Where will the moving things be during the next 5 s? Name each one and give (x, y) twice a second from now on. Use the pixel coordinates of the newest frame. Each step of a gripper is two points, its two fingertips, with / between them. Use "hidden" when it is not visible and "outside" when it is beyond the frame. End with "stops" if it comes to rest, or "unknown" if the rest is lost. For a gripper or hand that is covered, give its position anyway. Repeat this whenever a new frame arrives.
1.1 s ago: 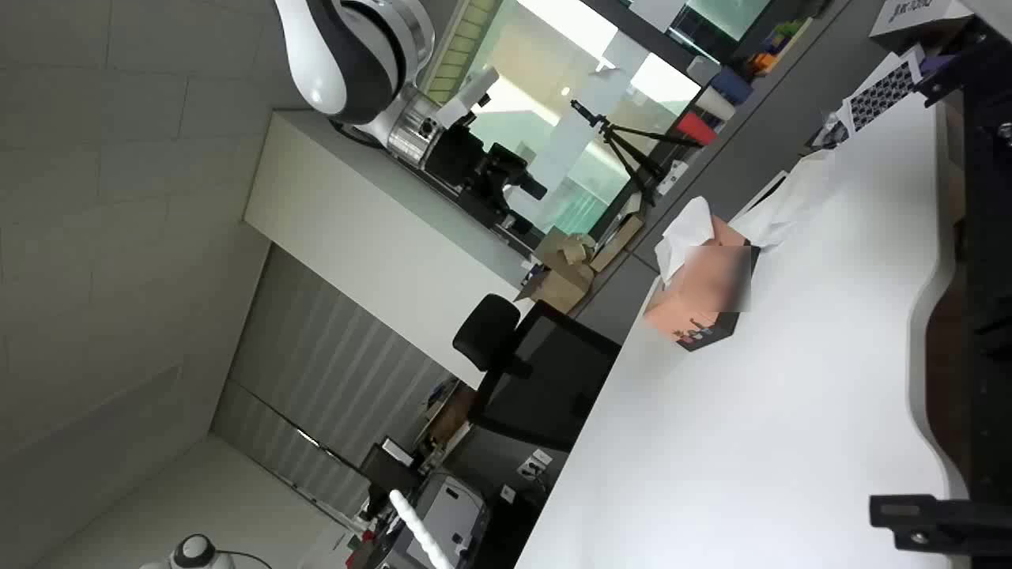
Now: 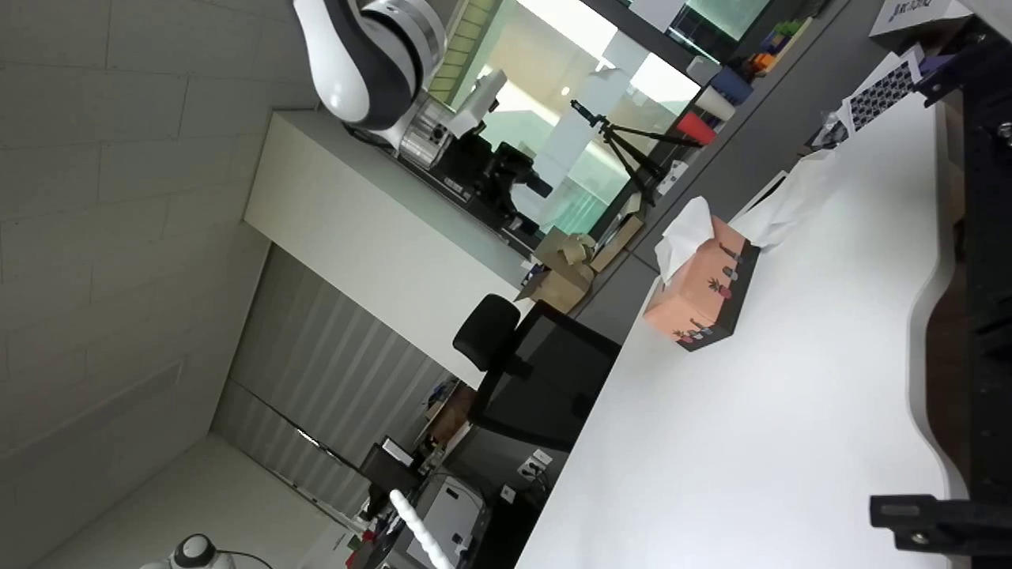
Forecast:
white tissue: (685, 239) (685, 239) (685, 239) (685, 239) (685, 239) (685, 239) (685, 239) (684, 240) (674, 243) (658, 249) (636, 253)
robot gripper: (516, 215)/(550, 193) (552, 224)/(582, 212) (584, 233)/(610, 230) (584, 235)/(610, 235) (582, 232)/(607, 231) (599, 238)/(634, 219) (633, 249)/(671, 222) (659, 260)/(680, 243) (652, 261)/(663, 254) (629, 258)/(636, 256) (594, 259)/(600, 256)

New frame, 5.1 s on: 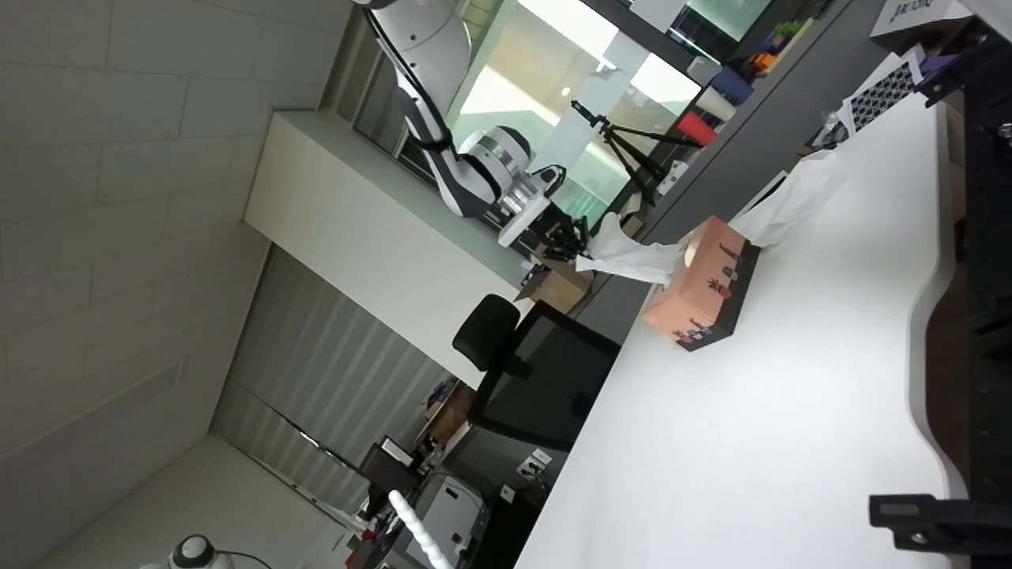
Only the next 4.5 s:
white tissue: (629, 254) (599, 282) (589, 319) (653, 361) (685, 377) (695, 380) (697, 362) (710, 333) (718, 320) (726, 327)
robot gripper: (584, 259)/(590, 256) (547, 268)/(553, 265) (538, 293)/(546, 290) (602, 334)/(609, 329) (654, 359)/(662, 346) (675, 374)/(681, 341) (655, 365)/(658, 308) (649, 342)/(656, 282) (655, 329)/(669, 274) (656, 329)/(670, 275)

